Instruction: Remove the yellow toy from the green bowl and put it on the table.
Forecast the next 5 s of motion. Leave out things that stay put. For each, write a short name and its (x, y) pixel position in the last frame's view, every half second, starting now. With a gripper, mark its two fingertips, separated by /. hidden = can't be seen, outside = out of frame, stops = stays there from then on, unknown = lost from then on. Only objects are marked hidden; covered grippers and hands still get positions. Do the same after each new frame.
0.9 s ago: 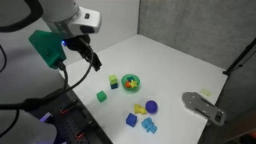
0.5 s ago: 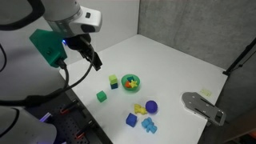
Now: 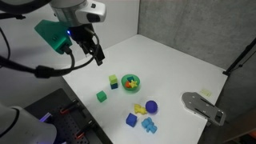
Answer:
gripper: (99, 65)/(88, 55) (110, 60)/(99, 50) (122, 57)/(112, 48) (131, 64)/(123, 56) (131, 75)/(125, 67) (132, 75)/(126, 67) (135, 82)/(130, 74) (136, 85)/(131, 78) (136, 85)/(130, 78) (135, 84)/(132, 80) (135, 82)/(134, 80)

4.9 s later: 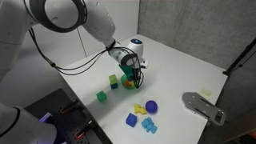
yellow spiky star toy: (133, 83) (133, 82) (134, 78) (142, 80) (133, 94) (126, 105) stops
gripper: (135, 82)/(133, 80) (135, 81)/(134, 80) (136, 76)/(135, 75) (144, 77)/(143, 75) (147, 83)/(144, 77) (143, 85)/(136, 75) (137, 80)/(129, 72) (127, 70)/(118, 63) (111, 60)/(102, 53) (103, 53)/(91, 45) (103, 52)/(93, 44)

